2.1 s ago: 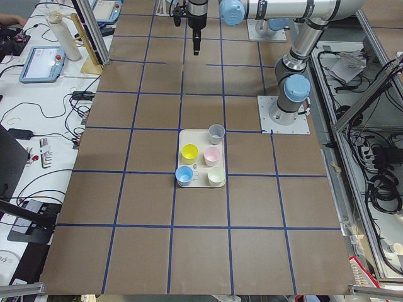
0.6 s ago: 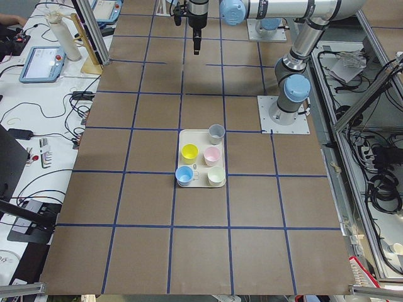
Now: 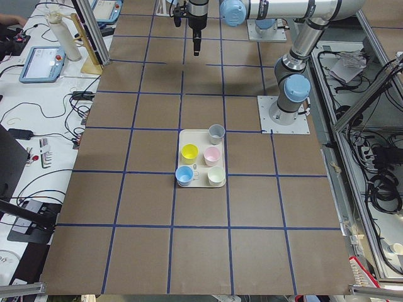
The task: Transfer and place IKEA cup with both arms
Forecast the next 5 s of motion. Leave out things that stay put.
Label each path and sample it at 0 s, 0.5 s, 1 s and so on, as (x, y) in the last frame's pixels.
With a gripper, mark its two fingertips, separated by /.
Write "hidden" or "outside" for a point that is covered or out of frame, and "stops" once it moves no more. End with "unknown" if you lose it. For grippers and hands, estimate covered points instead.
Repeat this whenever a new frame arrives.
robot's left gripper: (197, 56)/(196, 43) (197, 56)/(196, 43) (197, 56)/(196, 43) (197, 56)/(196, 43) (197, 56)/(196, 43) (197, 55)/(197, 42) (198, 55)/(197, 42) (197, 55)/(197, 41) (196, 38)/(197, 20) (195, 25)/(195, 5) (192, 18)/outside

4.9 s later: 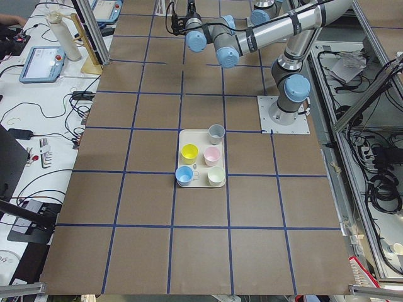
robot's left gripper: (192, 20)/(191, 1) (194, 12)/outside (194, 6)/outside (196, 0)/outside outside outside outside outside outside outside (174, 13)/(174, 12)
robot's right gripper: outside outside outside outside outside outside outside outside/(205, 0) outside outside outside/(206, 3)

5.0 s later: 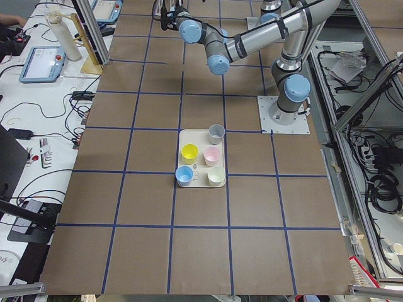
light blue cup: hidden hidden (166, 52) (178, 73) (183, 92) (184, 109) (185, 124) (186, 130) (188, 134) stops
robot's left gripper: (174, 13)/(174, 12) (159, 30)/(159, 29) (164, 45)/(164, 44) (181, 67)/(181, 67) (187, 89)/(187, 88) (187, 111)/(187, 111) (188, 120)/(188, 120) (189, 126)/(189, 125) (191, 129)/(191, 129) (190, 131)/(191, 126) (187, 126)/(191, 112)
robot's right gripper: outside/(206, 2) (203, 5)/(209, 5) (200, 7)/(202, 1) (194, 7)/outside outside outside stops

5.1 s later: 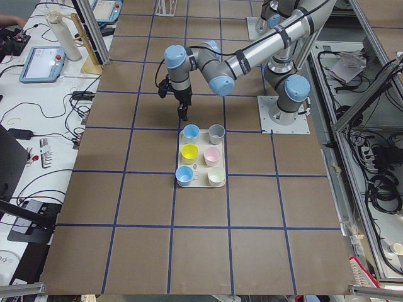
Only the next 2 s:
robot's left gripper: (186, 121)/(190, 106) (184, 81)/(186, 67) (195, 46)/(198, 33) (203, 47)/(207, 34) (206, 55)/(209, 42)

